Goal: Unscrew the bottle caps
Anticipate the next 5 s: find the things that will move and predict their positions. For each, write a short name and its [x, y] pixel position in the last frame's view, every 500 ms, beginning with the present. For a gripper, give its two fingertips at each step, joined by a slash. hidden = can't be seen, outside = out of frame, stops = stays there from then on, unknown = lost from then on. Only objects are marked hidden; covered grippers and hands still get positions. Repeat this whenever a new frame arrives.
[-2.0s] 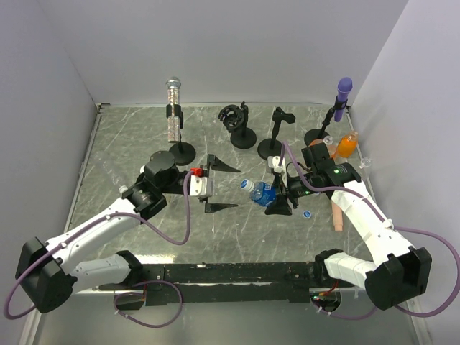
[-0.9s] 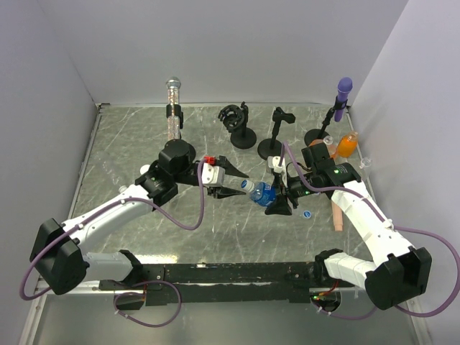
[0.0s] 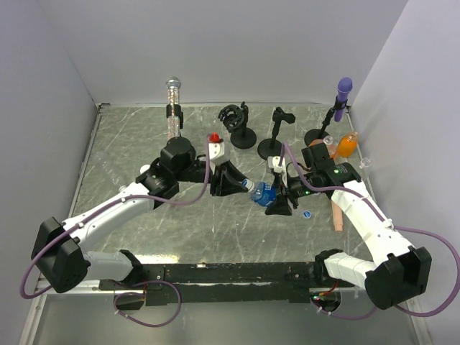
small blue and white cap: [247, 185] [248, 185] [247, 185] [246, 185] [246, 185] [246, 185] [246, 185] [247, 184] [245, 181] [233, 174] hidden
robot's left gripper: [247, 181]/[248, 189] [244, 183]/[248, 183] [243, 184]/[249, 183] [230, 178]/[244, 186] [226, 177]/[231, 207] [246, 174]/[245, 194] [247, 180]/[246, 195] [247, 181]/[247, 189] [241, 184]/[245, 185] [234, 175]/[239, 174] [217, 191]/[222, 193]

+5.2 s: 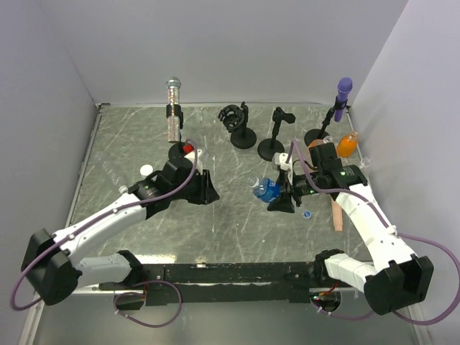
blue-label water bottle: [270, 193] [271, 193] [272, 193] [272, 193] [272, 193] [272, 193] [272, 194] [270, 196] [265, 201] [232, 180] [201, 169]
robot's left gripper: [212, 196]/[218, 197] [196, 205]/[203, 207] [194, 198]/[213, 202] [220, 183]/[227, 205] [245, 178]/[246, 206] [259, 177]/[259, 200] [261, 180]/[262, 188] [261, 182]/[262, 190] [258, 185]/[259, 192] [218, 165]/[223, 169] [192, 155]/[199, 158]
robot's right gripper: [268, 208]/[268, 195] [269, 208]/[269, 195] [269, 208]/[270, 195] [269, 208]/[269, 195] [268, 208]/[269, 195] [268, 208]/[269, 195] [269, 210]/[269, 196] [269, 210]/[269, 197] [268, 215]/[269, 191] [272, 208]/[276, 183] [274, 215]/[278, 192]

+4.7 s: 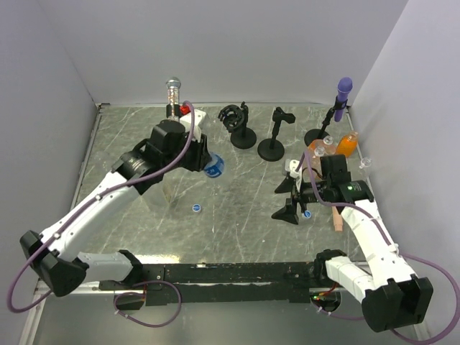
blue-label water bottle: [214, 168] [193, 169] [189, 166] stops
large clear bottle with pale label: [156, 192] [156, 192] [156, 192] [156, 192] [156, 192] [156, 192] [156, 192] [156, 192] [158, 193] [187, 202] [234, 214]
wide white cap: hidden hidden hidden [147, 170] [147, 170] hidden hidden hidden hidden [168, 188] [210, 191]
robot's left gripper: [204, 155]/[210, 158] [189, 154]/[196, 156] [184, 150]/[193, 153] [179, 147]/[198, 152] [154, 133]/[182, 138] [139, 165]/[166, 166] [135, 172]/[156, 172] [141, 172]/[153, 172] [139, 176]/[151, 175] [150, 181]/[160, 185] [209, 188]/[215, 195]
robot's right gripper: [272, 216]/[275, 192] [274, 216]/[278, 192] [274, 215]/[279, 191] [274, 215]/[279, 191] [274, 215]/[279, 191] [274, 215]/[279, 191] [274, 215]/[279, 191] [274, 215]/[279, 191] [275, 214]/[279, 191] [277, 214]/[280, 189] [277, 224]/[274, 196]

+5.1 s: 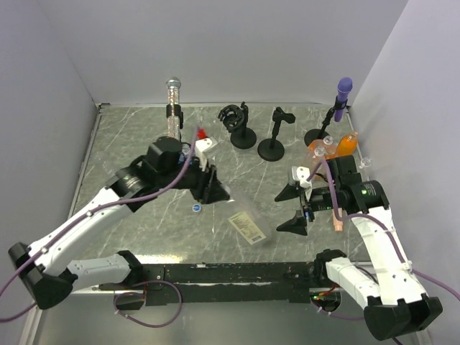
large clear bottle with pale label: [246, 217] [259, 217] [264, 215] [267, 211] [274, 204] [278, 197] [279, 191] [279, 191] [275, 200] [271, 209] [272, 216]
wide white cap: [224, 192] [242, 191] [249, 189] [250, 184] [249, 178] hidden hidden hidden [244, 192] [244, 201] [245, 208]
robot's left gripper: [224, 188]/[229, 195] [248, 188]/[252, 198] [252, 185]/[257, 194] [248, 179]/[254, 187] [245, 176]/[253, 176] [246, 173]/[255, 170] [246, 170]/[254, 166] [246, 171]/[254, 166] [234, 166]/[250, 164] [217, 191]/[223, 221] [243, 197]/[242, 222]
robot's right gripper: [276, 228]/[275, 200] [271, 219]/[272, 196] [268, 221]/[266, 199] [266, 217]/[267, 196] [266, 210]/[271, 189] [266, 206]/[277, 187] [265, 204]/[276, 186] [266, 204]/[273, 190] [267, 214]/[272, 196] [270, 227]/[268, 206] [271, 236]/[268, 214]

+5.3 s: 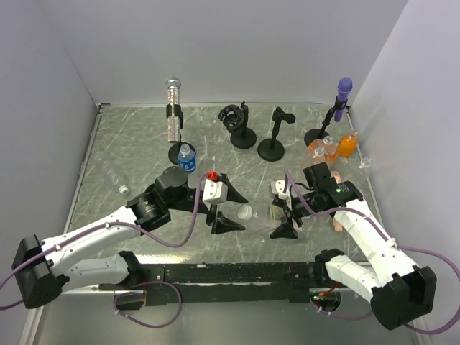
wide white cap: [245, 212] [245, 211] [247, 204] stops
robot's left gripper: [248, 203]/[245, 227] [248, 209]/[248, 215] [247, 200]/[251, 207] [246, 196]/[253, 197] [231, 189]/[246, 206] [243, 195]/[242, 224] [250, 195]/[249, 217] [249, 197]/[248, 215] [248, 198]/[248, 212] [248, 198]/[251, 204] [245, 202]/[252, 203]

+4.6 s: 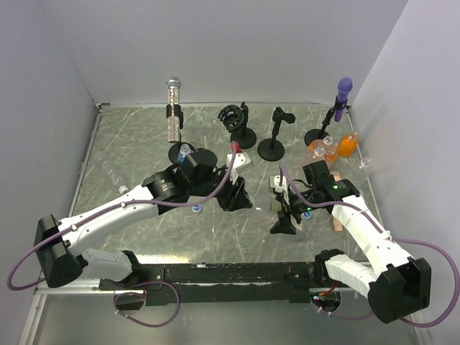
robot's left gripper: [248, 198]/[252, 204] [243, 202]/[254, 203] [230, 190]/[247, 200] [223, 193]/[226, 224] [243, 192]/[241, 217] [248, 197]/[247, 211] [247, 198]/[248, 209] [241, 203]/[248, 204] [238, 200]/[254, 200] [220, 198]/[229, 221] [233, 186]/[236, 217]

